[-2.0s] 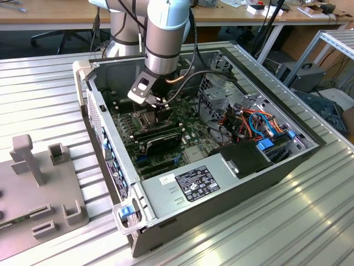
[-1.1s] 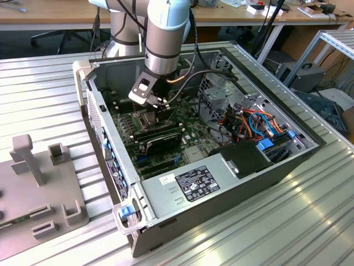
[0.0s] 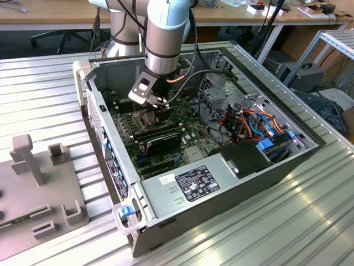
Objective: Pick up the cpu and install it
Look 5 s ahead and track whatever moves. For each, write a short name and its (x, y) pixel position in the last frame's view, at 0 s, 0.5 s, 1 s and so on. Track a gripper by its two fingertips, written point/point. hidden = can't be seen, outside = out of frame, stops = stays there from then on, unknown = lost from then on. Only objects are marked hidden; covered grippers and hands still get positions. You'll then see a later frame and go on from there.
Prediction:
gripper: (157, 122)/(151, 112) (157, 122)/(151, 111) (158, 123)/(150, 111) (158, 122)/(150, 110) (158, 122)/(150, 110) (158, 122)/(150, 110) (159, 122)/(150, 108) (159, 122)/(150, 107) (159, 121)/(150, 106) (160, 119)/(150, 104) (160, 117)/(150, 102)

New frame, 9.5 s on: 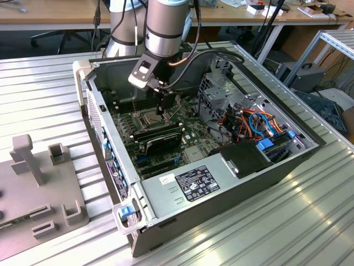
gripper: (160, 112)/(150, 97) (159, 113)/(150, 97) (160, 113)/(150, 98) (159, 112)/(151, 100) (157, 110)/(153, 104) (155, 107)/(155, 107) (155, 107)/(155, 107) (155, 109)/(154, 108) (154, 111)/(154, 111) (154, 113)/(154, 113) (154, 114)/(154, 114)

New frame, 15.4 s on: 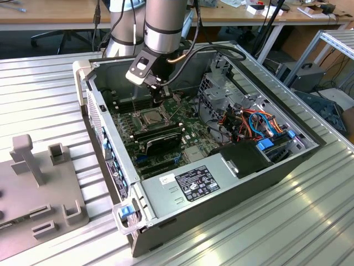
gripper: (155, 105)/(155, 105) (155, 104)/(155, 104) (156, 103)/(155, 103) (156, 103)/(156, 103) (156, 102)/(156, 102) (156, 101)/(156, 101) (156, 101)/(156, 101) (156, 101)/(156, 101) (156, 101)/(156, 101) (158, 100)/(158, 100) (160, 100)/(160, 100)

